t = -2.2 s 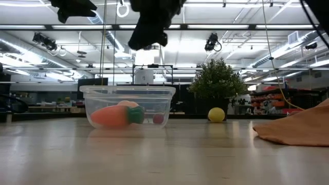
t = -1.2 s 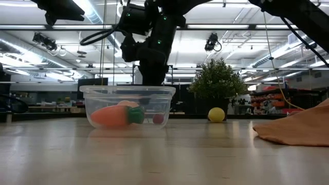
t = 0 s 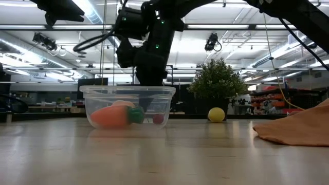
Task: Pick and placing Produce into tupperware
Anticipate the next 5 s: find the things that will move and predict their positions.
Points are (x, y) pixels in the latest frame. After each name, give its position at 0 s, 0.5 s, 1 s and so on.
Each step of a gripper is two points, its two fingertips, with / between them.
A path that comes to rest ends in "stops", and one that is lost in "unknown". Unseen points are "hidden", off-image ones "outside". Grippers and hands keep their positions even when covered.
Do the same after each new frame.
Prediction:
dark purple toy grape: (142, 107) (144, 114) (143, 116) stops
robot's right gripper: (142, 111)/(143, 111) (144, 116)/(145, 116) (141, 115)/(142, 115) (141, 115)/(143, 115) (155, 91)/(156, 93) (206, 73)/(207, 75) (255, 62)/(251, 67) (230, 84)/(219, 82) (220, 96)/(204, 95) (224, 111)/(205, 109) (224, 112)/(206, 109)

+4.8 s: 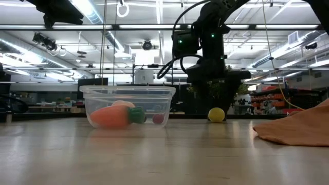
yellow toy lemon: (216, 115) (216, 115) (216, 115) (217, 115) (205, 100) (184, 76) (167, 55) (147, 58) (141, 72) (145, 90) (150, 104)
robot's left gripper: (83, 24)/(84, 19) (83, 24)/(84, 19) (83, 24)/(84, 19) (83, 24)/(84, 19) (83, 24)/(84, 19) (83, 24)/(84, 19) (83, 24)/(84, 19) (83, 25)/(84, 19) (80, 29)/(81, 23) stops
robot's right gripper: (225, 112)/(206, 109) (228, 116)/(210, 113) (222, 122)/(207, 119) (221, 123)/(209, 121) (219, 120)/(210, 119) (189, 90)/(181, 88) (167, 61)/(160, 59) (145, 59)/(140, 57) (127, 75)/(130, 78) (131, 100)/(134, 101) (141, 107)/(144, 108)

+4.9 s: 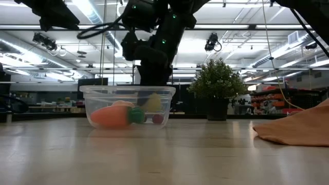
yellow toy lemon: (150, 103) (152, 106) (152, 112) stops
robot's left gripper: (79, 30)/(80, 24) (79, 30)/(80, 24) (79, 30)/(80, 24) (79, 30)/(80, 24) (80, 29)/(81, 24) (81, 28)/(81, 23) (82, 26)/(84, 21) (82, 26)/(84, 21) (84, 28)/(85, 24) (90, 31)/(91, 28) (91, 29)/(93, 25)
robot's right gripper: (139, 105)/(142, 106) (142, 109)/(145, 110) (137, 101)/(142, 104) (164, 52)/(164, 54) (182, 25)/(182, 25) (216, 11)/(216, 11) outside outside outside outside (263, 7)/(263, 7)

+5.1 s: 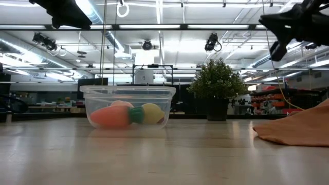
robot's left gripper: (91, 29)/(93, 25) (93, 27)/(94, 22) (97, 15)/(99, 10) outside outside outside (85, 12)/(85, 12) (86, 20)/(86, 19) (87, 32)/(87, 31) (85, 50)/(85, 49) (85, 63)/(85, 62)
robot's right gripper: (260, 17)/(260, 17) (259, 44)/(259, 44) stops

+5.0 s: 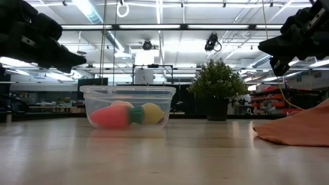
robot's left gripper: (85, 63)/(85, 62) (90, 62)/(90, 62) (92, 53)/(92, 53) stops

